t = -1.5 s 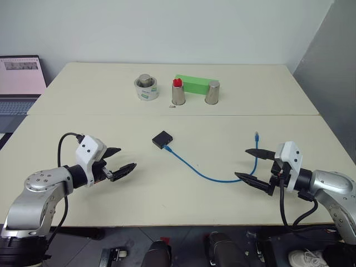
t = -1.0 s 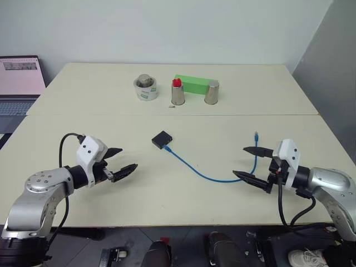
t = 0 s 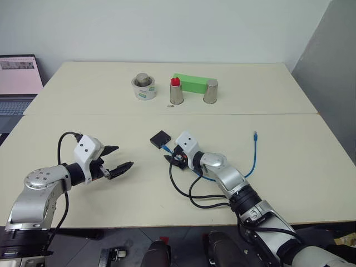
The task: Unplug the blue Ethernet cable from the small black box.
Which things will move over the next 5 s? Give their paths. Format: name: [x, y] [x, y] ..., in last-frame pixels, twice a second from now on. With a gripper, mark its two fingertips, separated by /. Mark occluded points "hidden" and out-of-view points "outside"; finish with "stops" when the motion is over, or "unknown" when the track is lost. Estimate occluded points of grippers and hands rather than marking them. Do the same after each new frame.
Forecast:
small black box: [162, 140] [164, 145] [165, 151] [167, 155] [166, 153] [169, 155] [175, 161] [176, 162] [178, 163] [180, 165] [180, 165]
blue Ethernet cable: [218, 165] [225, 164] [232, 163] [238, 162] [238, 161] [240, 162] [243, 166] [244, 167] stops
left gripper: [119, 147]/[133, 162] [137, 149]/[147, 162] [154, 150]/[161, 161] [169, 152]/[171, 160] [169, 155]/[171, 160] [172, 160]/[174, 165] [177, 166]/[178, 172] [178, 167]/[179, 173] [179, 168]/[180, 174] [181, 170]/[182, 176] [182, 170]/[183, 177]
right gripper: [174, 148]/[164, 155] [177, 151]/[171, 157] [180, 154]/[178, 159] [183, 156]/[184, 160] [181, 154]/[182, 161] [185, 152]/[183, 167] [190, 155]/[186, 173] [187, 161]/[183, 176] [186, 164]/[184, 176] [188, 166]/[186, 176] [189, 167]/[187, 178]

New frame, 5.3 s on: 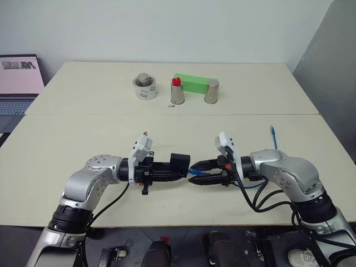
small black box: [180, 165] [180, 165] [179, 165] [179, 166] [178, 166] [176, 163] [175, 160] [171, 159] [167, 158] [164, 157] [142, 129]
blue Ethernet cable: [245, 169] [244, 169] [244, 169] [244, 169] [244, 168] [243, 167] [243, 166] [250, 162] [256, 159] [269, 152] [277, 154]
left gripper: [181, 170]/[182, 176] [181, 169]/[182, 176] [181, 170]/[182, 177] [181, 171]/[182, 178] [180, 171]/[181, 178] [179, 167]/[180, 174] [179, 165]/[180, 171] [174, 163]/[176, 170] [170, 162]/[171, 169] [166, 161]/[168, 167] [143, 131]/[149, 135]
right gripper: [190, 167]/[188, 180] [191, 167]/[189, 178] [191, 169]/[189, 177] [190, 170]/[189, 177] [189, 167]/[188, 177] [188, 164]/[187, 173] [187, 162]/[186, 170] [199, 151]/[198, 157] [211, 140]/[210, 144] [231, 123]/[231, 126] [221, 122]/[214, 134]

